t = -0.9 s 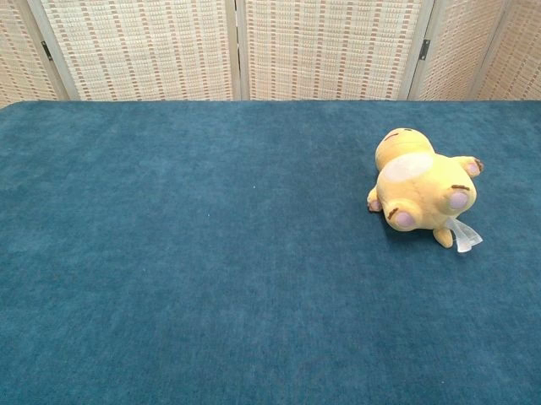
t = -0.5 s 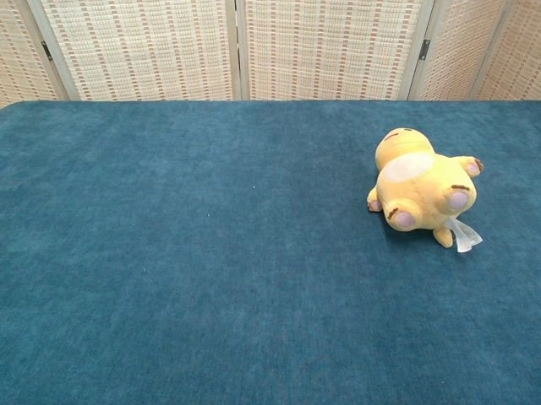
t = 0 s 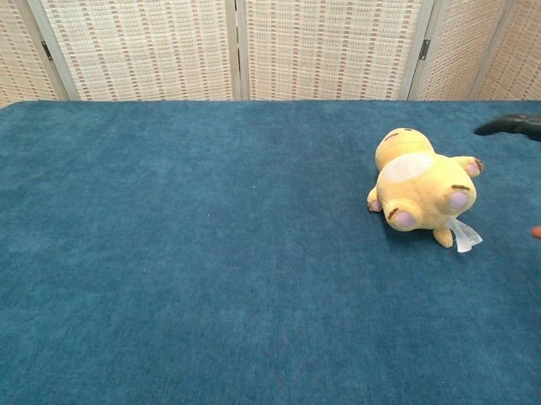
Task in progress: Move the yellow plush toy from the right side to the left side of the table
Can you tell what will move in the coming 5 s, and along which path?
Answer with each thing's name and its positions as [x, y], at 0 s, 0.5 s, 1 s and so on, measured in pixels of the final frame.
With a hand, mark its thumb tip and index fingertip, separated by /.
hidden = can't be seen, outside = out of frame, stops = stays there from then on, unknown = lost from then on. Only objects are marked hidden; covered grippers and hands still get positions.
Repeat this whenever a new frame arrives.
yellow plush toy: [422, 183] [421, 183] [387, 161] [261, 187] [181, 247] [194, 254] [194, 255] [194, 255] [191, 256] [176, 260] [75, 211]
right robot hand: [533, 232]/[475, 132] [442, 231]/[401, 154] [397, 193]/[366, 130] [269, 218]/[237, 158] [198, 285]/[151, 222] [250, 297]/[187, 194] [407, 261]/[341, 132] outside outside outside outside
left robot hand: outside outside outside outside outside outside outside [76, 350]/[133, 213] [185, 325]/[239, 221] [179, 304]/[215, 237] [71, 257]/[108, 197]

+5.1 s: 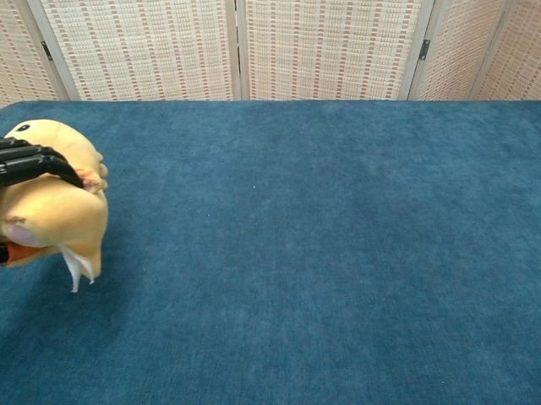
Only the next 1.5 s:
yellow plush toy: [50, 198] [3, 240] [26, 233] [32, 231]

